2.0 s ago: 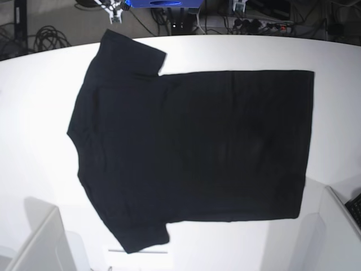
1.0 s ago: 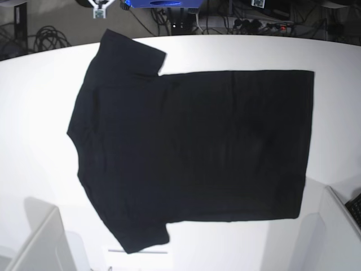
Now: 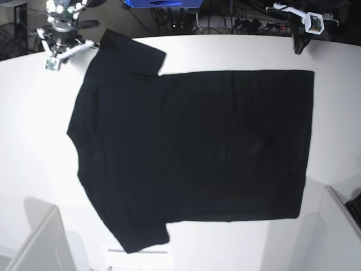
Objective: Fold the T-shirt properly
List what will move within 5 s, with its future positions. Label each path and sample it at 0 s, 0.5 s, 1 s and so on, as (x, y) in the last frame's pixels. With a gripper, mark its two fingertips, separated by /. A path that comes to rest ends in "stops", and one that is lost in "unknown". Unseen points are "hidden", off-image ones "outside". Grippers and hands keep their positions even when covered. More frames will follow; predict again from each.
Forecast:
black T-shirt: (187, 143) (187, 143) (187, 143) (187, 143) (187, 142) (188, 140) (188, 138) (188, 134) (188, 135) (189, 142) (189, 153)
robot's left gripper: (299, 53)/(299, 53) (312, 55)/(300, 56) (319, 66)/(300, 70) (326, 57)/(313, 67) (321, 77)/(309, 88) (311, 83)/(308, 85) (309, 76)/(308, 76) (307, 71)/(307, 72) (313, 90)/(312, 90) (308, 110)/(307, 110) (317, 125)/(316, 125)
robot's right gripper: (66, 67)/(66, 67) (92, 86)/(74, 76) (94, 75)/(80, 66) (106, 68)/(98, 64) (104, 64)/(104, 64) (105, 64)/(104, 64) (104, 57)/(104, 57) (103, 55)/(102, 55) (101, 83)/(100, 83) (105, 114)/(104, 114) (101, 136)/(101, 136)

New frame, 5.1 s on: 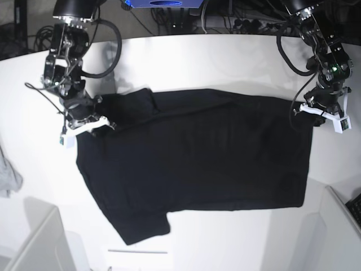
black T-shirt: (189, 156) (188, 161) (188, 161) (188, 161) (188, 161) (188, 161) (188, 161) (188, 161) (188, 161) (187, 161) (183, 143)
robot's left gripper: (315, 125)/(314, 125) (311, 131)/(310, 131) (308, 132)/(307, 132) (312, 129)/(311, 129) (318, 132)/(310, 135) (344, 110)/(333, 124) (333, 96)/(323, 110) (315, 112)/(305, 126) (317, 115)/(306, 127) (301, 118)/(300, 119) (308, 98)/(308, 99)
robot's right gripper: (101, 139)/(100, 138) (102, 154)/(101, 154) (101, 157)/(101, 157) (109, 160)/(109, 159) (105, 162)/(93, 154) (76, 122)/(67, 109) (81, 113)/(73, 100) (74, 121)/(66, 108) (72, 122)/(65, 109) (71, 114)/(70, 113) (62, 94)/(61, 93)

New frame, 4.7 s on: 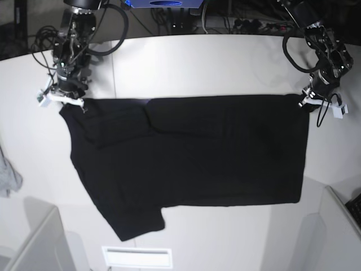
black T-shirt: (183, 156) (184, 135) (185, 119) (187, 111) stops
robot's left gripper: (307, 110)/(306, 111) (309, 90)/(308, 90) (310, 74)/(309, 75) (317, 70)/(316, 70) (326, 67)/(317, 71) (356, 100)/(338, 109) (347, 157)/(336, 158) (337, 155)/(326, 157) (343, 152)/(320, 156) (335, 150)/(314, 155) (319, 159)/(299, 166)
robot's right gripper: (65, 107)/(64, 105) (63, 91)/(62, 89) (62, 68)/(62, 67) (65, 60)/(64, 59) (63, 70)/(56, 56) (49, 120)/(42, 106) (65, 170)/(56, 158) (97, 200)/(81, 192) (116, 192)/(98, 187) (108, 185)/(107, 185) (109, 185)/(108, 184)

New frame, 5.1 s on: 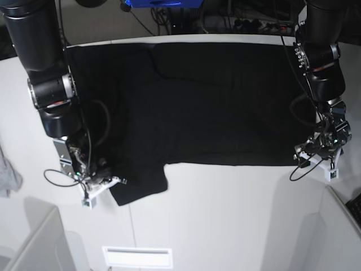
black T-shirt: (188, 110) (188, 110) (188, 109) (188, 108) (190, 101) (190, 94) (190, 88) (191, 84) (192, 82) (196, 78) (196, 78)
robot's left gripper: (319, 159)/(300, 166) (301, 162)/(300, 163) (305, 163)/(305, 163) (307, 155)/(306, 155) (316, 143)/(315, 143) (314, 124)/(314, 124) (313, 118)/(312, 118) (322, 112)/(321, 112) (322, 102)/(322, 102) (325, 93)/(325, 93) (322, 89)/(321, 89)
robot's right gripper: (109, 185)/(109, 184) (109, 183)/(109, 183) (104, 184)/(104, 184) (98, 184)/(98, 184) (90, 167)/(89, 167) (82, 148)/(82, 148) (78, 137)/(78, 136) (77, 121)/(77, 121) (77, 100)/(77, 100) (78, 89)/(78, 89) (80, 82)/(78, 80)

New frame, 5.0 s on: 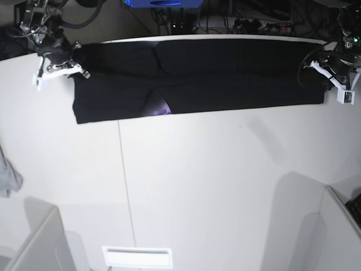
black T-shirt: (196, 78) (196, 78) (195, 78) (195, 95) (191, 119) (190, 128) (190, 128) (190, 128) (191, 128) (200, 128) (199, 128)
robot's left gripper: (322, 89)/(321, 89) (343, 88)/(321, 88) (312, 77)/(312, 77) (305, 95)/(305, 95) (297, 122)/(297, 122) (302, 134)/(302, 134) (328, 129)/(324, 131) (319, 120)/(295, 127) (301, 127)/(296, 128) (311, 130)/(310, 130) (300, 132)/(298, 132)
robot's right gripper: (80, 82)/(78, 80) (71, 90)/(64, 84) (103, 89)/(103, 89) (104, 102)/(104, 102) (99, 127)/(99, 127) (89, 151)/(89, 151) (90, 139)/(90, 139) (95, 129)/(95, 129) (95, 122)/(95, 122) (99, 118)/(99, 118) (100, 117)/(100, 117)

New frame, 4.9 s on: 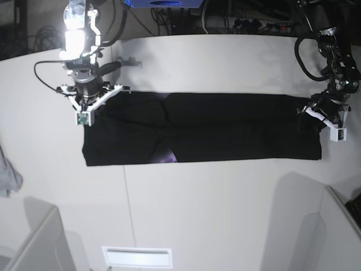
black T-shirt: (201, 128) (189, 128) (178, 128) (171, 128) (169, 128) stops
robot's left gripper: (308, 133)/(306, 133) (275, 135)/(273, 135) (245, 136)/(243, 136) (215, 139)/(213, 138) (200, 136)/(198, 135) (195, 137)/(193, 136) (195, 133)/(193, 133) (195, 133)/(193, 133) (185, 141)/(164, 134) (197, 146)/(190, 144) (216, 142)/(216, 142)
robot's right gripper: (99, 117)/(99, 117) (100, 117)/(99, 117) (99, 117)/(98, 117) (98, 118)/(98, 118) (98, 118)/(98, 118) (98, 118)/(98, 118) (98, 120)/(98, 120) (98, 119)/(98, 119) (98, 120)/(97, 120) (95, 151)/(77, 144) (85, 156)/(72, 147)

